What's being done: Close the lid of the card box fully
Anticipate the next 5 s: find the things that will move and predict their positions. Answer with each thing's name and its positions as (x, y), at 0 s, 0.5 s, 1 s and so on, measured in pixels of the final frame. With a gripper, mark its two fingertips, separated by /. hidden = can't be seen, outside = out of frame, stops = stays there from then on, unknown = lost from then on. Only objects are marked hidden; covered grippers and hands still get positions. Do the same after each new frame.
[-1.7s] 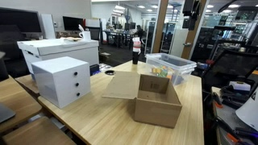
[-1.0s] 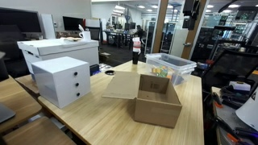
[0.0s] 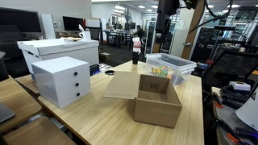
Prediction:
brown cardboard box: (148, 98) (148, 98) (148, 98) (148, 98) (148, 98) (148, 98) (148, 98) (150, 98) (154, 99) (158, 99) (158, 99)
gripper: (163, 43)/(158, 44) (143, 48)/(138, 50) (129, 53)/(122, 55) (114, 59)/(106, 63) (105, 66)/(96, 71) (103, 76)/(97, 81) (105, 85)/(103, 87) (112, 83)/(111, 84) (129, 65)/(129, 66) (126, 63)/(125, 63) (107, 70)/(107, 70)

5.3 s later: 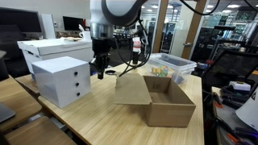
brown cardboard box: (158, 99) (168, 101) (187, 103) (187, 100) (187, 100) (187, 99) (187, 99) (188, 99) (188, 99) (188, 100) (189, 103)
gripper: (101, 78)/(101, 78) (123, 90)/(123, 90) (149, 75)/(149, 76) (165, 64)/(165, 65) (168, 66)/(168, 67) (166, 71)/(165, 71) (163, 73)/(163, 73) (172, 71)/(171, 71) (183, 69)/(183, 69) (188, 72)/(188, 72) (185, 80)/(185, 80)

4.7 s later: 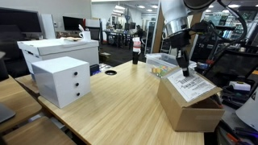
brown cardboard box: (189, 101) (189, 104) (189, 105) (186, 108) (182, 109) (183, 112) (187, 114) (187, 115) (187, 115) (185, 111) (182, 107)
gripper: (187, 76)/(187, 76) (184, 82)/(184, 82) (185, 86)/(185, 86) (183, 92)/(183, 92) (172, 92)/(172, 92) (165, 94)/(165, 93) (179, 98)/(179, 98) (178, 87)/(178, 87) (181, 87)/(181, 88) (180, 88)/(180, 88) (177, 85)/(176, 85)

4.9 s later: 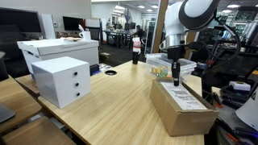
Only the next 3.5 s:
brown cardboard box: (183, 108) (177, 107) (173, 106) (178, 108) (183, 109) (181, 107) (179, 106) (179, 106)
gripper: (177, 85)/(177, 86) (170, 85)/(170, 85) (164, 84)/(164, 84) (171, 85)/(171, 86) (174, 84)/(174, 84) (163, 75)/(163, 75) (158, 68)/(158, 69) (169, 50)/(167, 51)

